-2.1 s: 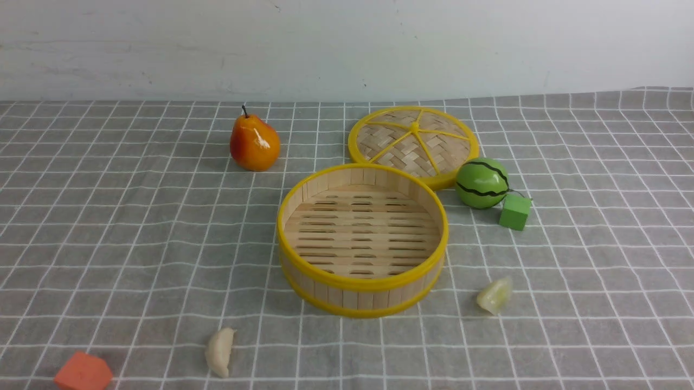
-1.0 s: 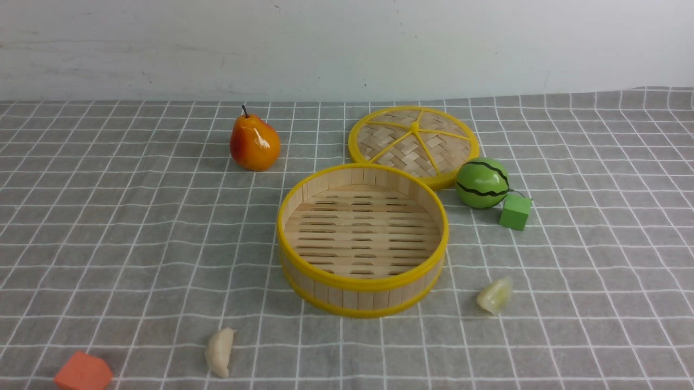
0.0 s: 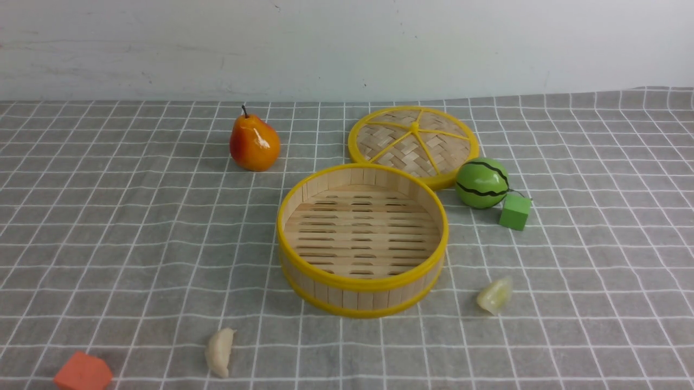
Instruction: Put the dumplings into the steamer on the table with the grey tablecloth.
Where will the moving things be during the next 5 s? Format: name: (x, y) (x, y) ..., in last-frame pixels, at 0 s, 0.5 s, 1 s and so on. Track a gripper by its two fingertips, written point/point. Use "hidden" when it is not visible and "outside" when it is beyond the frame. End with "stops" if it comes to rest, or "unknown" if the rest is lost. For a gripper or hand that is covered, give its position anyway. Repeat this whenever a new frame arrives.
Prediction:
white dumpling: (220, 352) (220, 352) (220, 352) (220, 352) (220, 352) (219, 347) (241, 317) (298, 252) (320, 229) stops
robot's left gripper: outside outside (18, 381)/(18, 381) (60, 335)/(71, 336) (181, 347)/(237, 352) (205, 353)/(244, 352) (244, 255)/(267, 258) (323, 210)/(342, 212) (308, 224)/(339, 228) (269, 95)/(302, 99) (130, 188)/(130, 188)
robot's right gripper: outside outside outside (640, 354)/(641, 354) (620, 375)/(621, 374) (617, 370)/(619, 368) (613, 363)/(615, 361) (612, 377)/(614, 374) (607, 376)/(609, 373) (504, 382)/(511, 356) outside/(437, 369)

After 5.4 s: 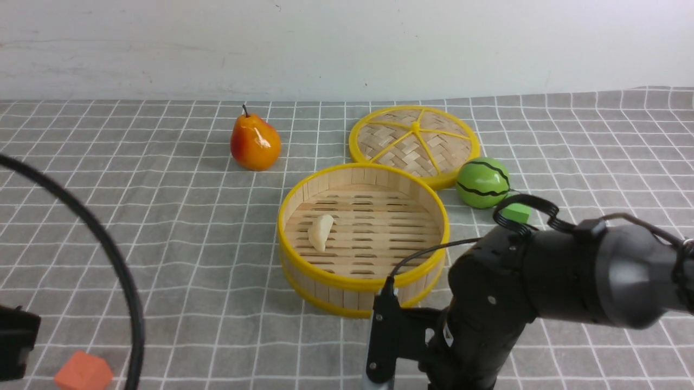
pale green dumpling: hidden (494, 296) (494, 296) (494, 296) (494, 296) (496, 297) (500, 299) (504, 301) (468, 235) (401, 237) (398, 232)
robot's left gripper: (24, 330)/(24, 330) outside outside outside (3, 355)/(4, 355) (13, 362)/(15, 363) (18, 379)/(22, 380) (14, 386)/(18, 387) (13, 386)/(18, 387) (16, 379)/(23, 380) (71, 370)/(77, 372)
robot's right gripper: outside (396, 299)/(404, 281) (359, 238)/(374, 231) (351, 247)/(386, 231) (417, 205)/(457, 181) (492, 292)/(537, 288) (470, 292)/(514, 293) (488, 302)/(513, 301) (450, 234)/(474, 228) (384, 240)/(406, 234) (393, 210)/(429, 198)

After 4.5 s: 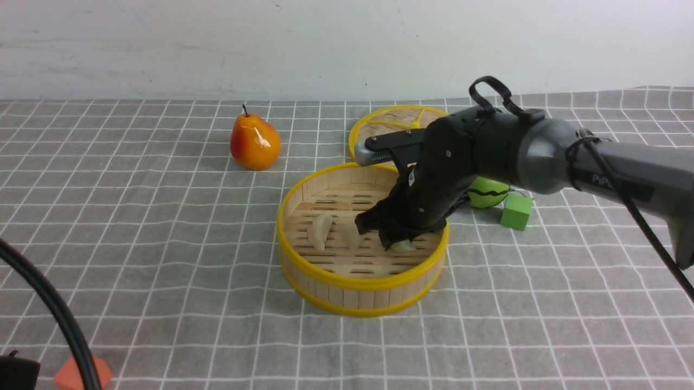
robot's left gripper: (16, 379)/(23, 380) (71, 370)/(77, 372) (116, 360)/(121, 362) (116, 358)/(122, 361) (115, 358)/(122, 361) (115, 361)/(123, 364) (115, 361)/(123, 364) (115, 362)/(124, 365) (114, 361)/(125, 365) (115, 343)/(125, 347) (51, 322)/(51, 322)
robot's right gripper: (384, 240)/(406, 234) (393, 210)/(429, 198) (492, 148)/(493, 148) outside outside outside outside outside stops

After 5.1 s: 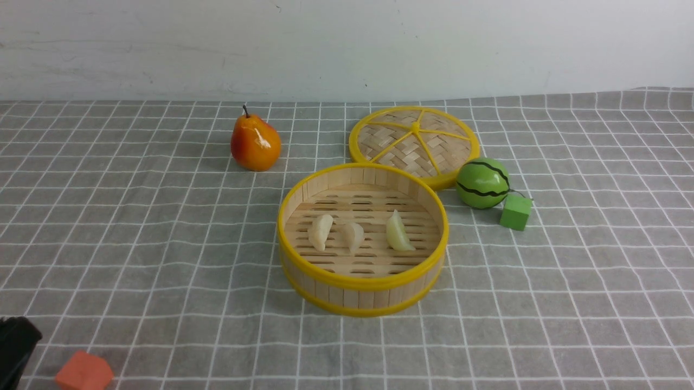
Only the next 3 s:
robot's left gripper: (39, 332)/(39, 332) outside outside stops

